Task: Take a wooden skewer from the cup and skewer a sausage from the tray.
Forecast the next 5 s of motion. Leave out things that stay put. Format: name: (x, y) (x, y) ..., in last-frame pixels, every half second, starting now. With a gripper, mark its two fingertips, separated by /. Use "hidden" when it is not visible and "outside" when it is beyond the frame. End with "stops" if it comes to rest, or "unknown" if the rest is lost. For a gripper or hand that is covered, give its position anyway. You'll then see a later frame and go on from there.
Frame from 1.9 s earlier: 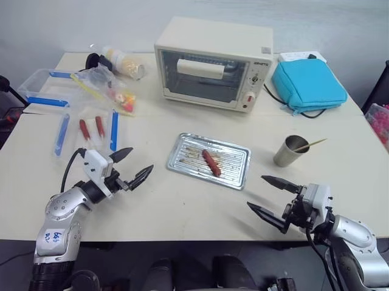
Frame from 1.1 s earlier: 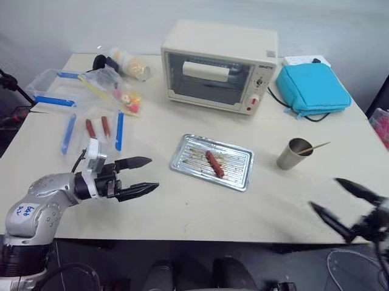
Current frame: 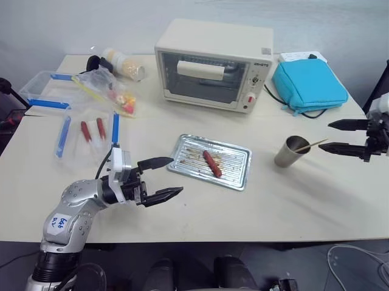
wooden skewer: (301, 148) (301, 148) (299, 141) (315, 128) (313, 106) (252, 118) (231, 126) (226, 133) (224, 134) (147, 150) (129, 151)
left gripper: (174, 159)/(184, 188) (173, 159)/(183, 186) (172, 158)/(182, 185) (170, 158)/(181, 185) (171, 156)/(183, 181) (204, 133)/(217, 162) (216, 126)/(227, 150) (221, 127)/(227, 139) (222, 133)/(225, 137) (151, 147)/(153, 150) (132, 148)/(135, 150)
right gripper: (328, 125)/(318, 146) (316, 135)/(312, 145) (310, 134)/(309, 138) (330, 121)/(329, 124) (331, 98)/(329, 101) (272, 108)/(270, 111) (251, 117)/(250, 120) (246, 124)/(244, 127) (244, 125)/(242, 129) (255, 154)/(247, 178) (259, 165)/(245, 184)

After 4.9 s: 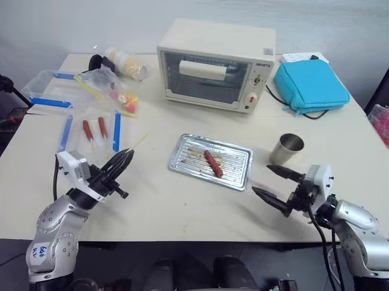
wooden skewer: (128, 152) (130, 149) (130, 148) (137, 156) (157, 181) (170, 188) (171, 187) (170, 187) (175, 186) stops
red sausage: (212, 163) (212, 163) (212, 163) (211, 165) (219, 177) (222, 180) (223, 181) stops
left gripper: (131, 149)/(134, 151) (133, 146)/(136, 148) (133, 145)/(136, 148) (140, 152)/(143, 155) (160, 178)/(162, 183) (172, 186)/(173, 190) (172, 185)/(174, 190) (171, 185)/(172, 190) (175, 184)/(176, 189) stops
right gripper: (266, 165)/(252, 187) (230, 161)/(217, 173) (214, 158)/(205, 166) (207, 159)/(203, 166) (210, 172)/(210, 182) (211, 177)/(212, 186) (213, 177)/(214, 187) (215, 178)/(216, 187) stops

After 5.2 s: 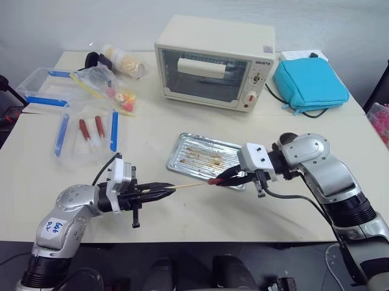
wooden skewer: (175, 187) (177, 187) (174, 188) (176, 188) (178, 188) (180, 189) (179, 189) (182, 189) (189, 186) (196, 180) (189, 175)
red sausage: (226, 181) (225, 181) (229, 182) (229, 182) (227, 182) (227, 183) (227, 183) (226, 184) (224, 182) (225, 177) (215, 171)
left gripper: (174, 185)/(176, 190) (176, 186)/(178, 190) (174, 186)/(175, 191) (176, 186)/(177, 191) (178, 186)/(179, 191) (179, 186)/(180, 191) (179, 187)/(180, 191) (181, 187)/(183, 192) (188, 184)/(189, 189) (194, 178)/(195, 183) (186, 174)/(188, 178)
right gripper: (216, 178)/(216, 185) (216, 178)/(216, 186) (220, 179)/(221, 186) (219, 179)/(220, 187) (218, 179)/(218, 187) (218, 180)/(218, 187) (218, 180)/(218, 188) (217, 181)/(217, 189) (214, 180)/(215, 188) (215, 175)/(216, 182) (220, 166)/(221, 181)

